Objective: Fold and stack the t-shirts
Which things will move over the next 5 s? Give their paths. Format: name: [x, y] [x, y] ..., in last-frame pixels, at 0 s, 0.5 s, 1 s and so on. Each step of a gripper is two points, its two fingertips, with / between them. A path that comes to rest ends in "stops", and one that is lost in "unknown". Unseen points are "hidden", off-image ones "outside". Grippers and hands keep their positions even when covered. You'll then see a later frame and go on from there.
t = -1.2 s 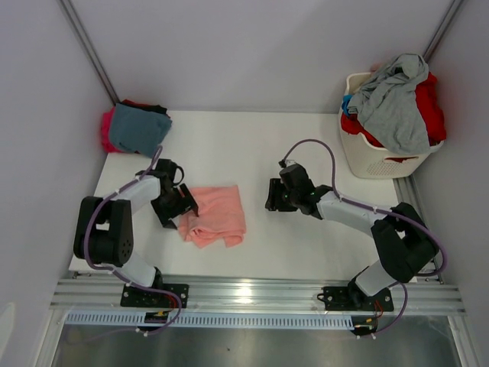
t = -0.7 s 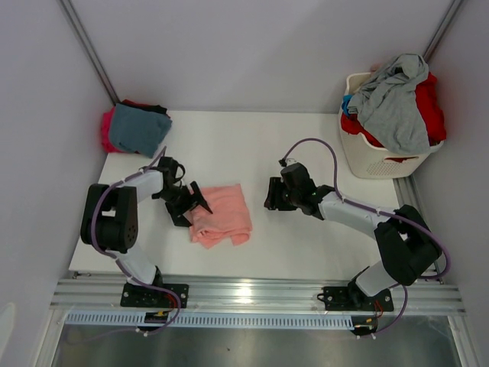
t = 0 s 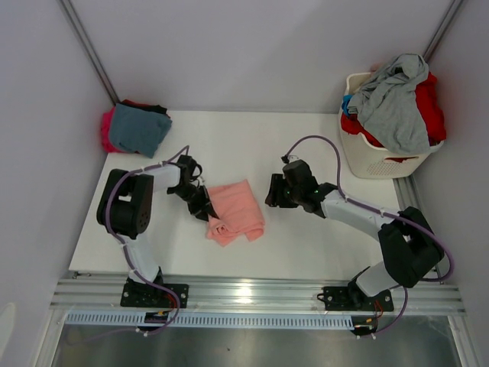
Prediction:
folded salmon-pink t-shirt: [235, 211] [225, 188] [208, 155] [176, 124] [140, 84] [134, 118] [134, 124] stops
robot's left gripper: [216, 222]/[218, 221] [207, 194]/[210, 192] [198, 158]/[201, 157] [168, 124]/[170, 122] [134, 83]/[136, 81] [128, 129]/[129, 126] [131, 140]/[136, 124] [110, 111]/[125, 90] [147, 133]/[173, 133] [161, 172]/[186, 177] unknown
robot's right gripper: [267, 201]/[277, 201] [270, 200]/[281, 201] [276, 203]/[287, 202] [272, 218]/[283, 217] [255, 231]/[267, 228] [255, 231]/[267, 229] [257, 229]/[269, 227] [256, 230]/[269, 227] [265, 218]/[278, 214] [277, 197]/[294, 193] unknown

